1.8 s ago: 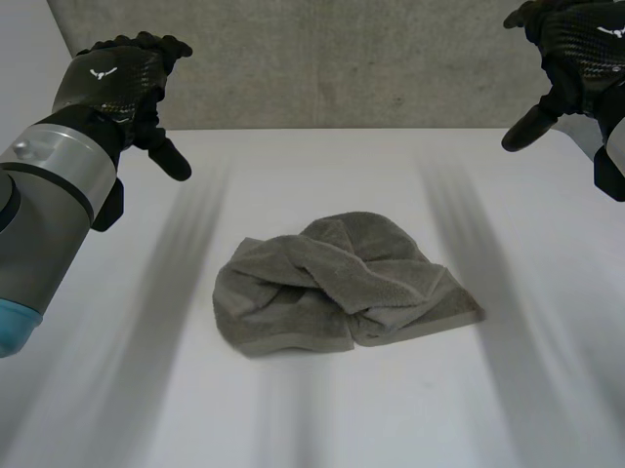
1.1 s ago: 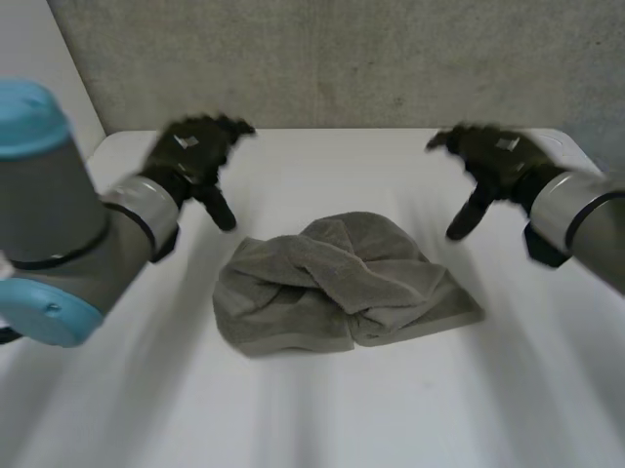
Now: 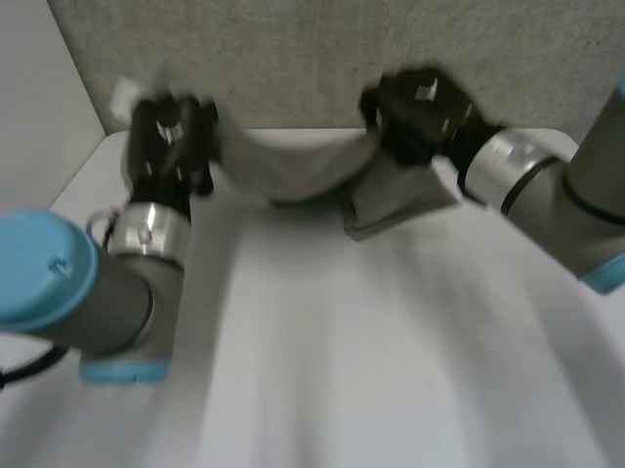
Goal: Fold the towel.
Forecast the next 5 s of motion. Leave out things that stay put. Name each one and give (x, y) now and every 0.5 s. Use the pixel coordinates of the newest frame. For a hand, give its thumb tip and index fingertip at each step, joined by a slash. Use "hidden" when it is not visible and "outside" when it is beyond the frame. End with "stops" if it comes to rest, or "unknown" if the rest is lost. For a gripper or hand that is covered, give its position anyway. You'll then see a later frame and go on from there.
gray towel: (308, 173) (298, 271) (298, 274) (298, 274) (300, 274) (316, 265) (329, 216) (331, 72) (337, 186) (336, 232) (332, 233)
left robot hand: (205, 175)/(212, 137) (228, 314)/(266, 222) (238, 282)/(268, 236) (239, 298)/(265, 270) (246, 292)/(259, 281) (220, 215)/(231, 198) (186, 122)/(195, 106) (139, 32)/(149, 30) (177, 190)/(186, 178) (184, 253)/(193, 236) (172, 251)/(182, 234)
right robot hand: (388, 146)/(372, 127) (395, 291)/(378, 276) (407, 309)/(391, 295) (408, 310)/(392, 296) (410, 308)/(394, 294) (429, 221)/(409, 202) (454, 121)/(434, 102) (485, 39)/(469, 31) (442, 233)/(412, 186) (424, 301)/(389, 245) (422, 287)/(389, 240)

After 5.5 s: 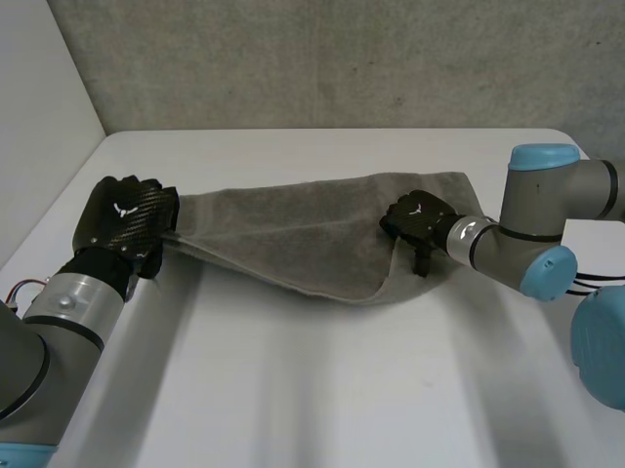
gray towel: (328, 235) (328, 230) (333, 235) (341, 254) (343, 258) (343, 258) (343, 258) (343, 258) (346, 255) (354, 254) (354, 265)
left robot hand: (160, 250)/(170, 231) (160, 250)/(170, 231) (159, 252)/(169, 233) (162, 257)/(172, 239) (165, 262)/(174, 245) (165, 263)/(175, 246) (167, 264)/(176, 246) (167, 265)/(177, 248) (164, 268)/(174, 250) (147, 280)/(157, 261) (176, 244)/(187, 224)
right robot hand: (420, 272)/(389, 234) (419, 253)/(402, 238) (469, 281)/(450, 261) (496, 314)/(450, 255) (494, 333)/(437, 284) (485, 338)/(433, 297) (477, 319)/(442, 295) (481, 309)/(454, 292) (503, 298)/(479, 282) (573, 287)/(552, 267) (542, 245)/(525, 225)

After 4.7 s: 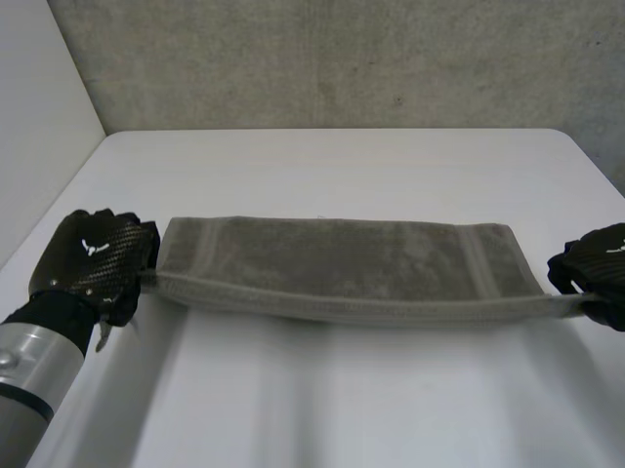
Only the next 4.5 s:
gray towel: (355, 270) (353, 263) (349, 260) (345, 257) (349, 258) (395, 267) (350, 266) (345, 266) (337, 263) (345, 265)
left robot hand: (138, 291)/(149, 271) (187, 231)/(199, 208) (182, 238)/(201, 183) (177, 244)/(204, 159) (184, 255)/(205, 163) (183, 253)/(201, 160) (189, 251)/(209, 158) (251, 247)/(279, 155) (228, 219)/(252, 116) (228, 225)/(248, 121)
right robot hand: (584, 307)/(562, 288) (530, 231)/(513, 208) (529, 259)/(507, 220) (528, 288)/(501, 232) (549, 274)/(537, 250) (512, 181)/(500, 156) (309, 245)/(282, 209) (442, 285)/(416, 240) (424, 256)/(408, 228) (450, 320)/(430, 265)

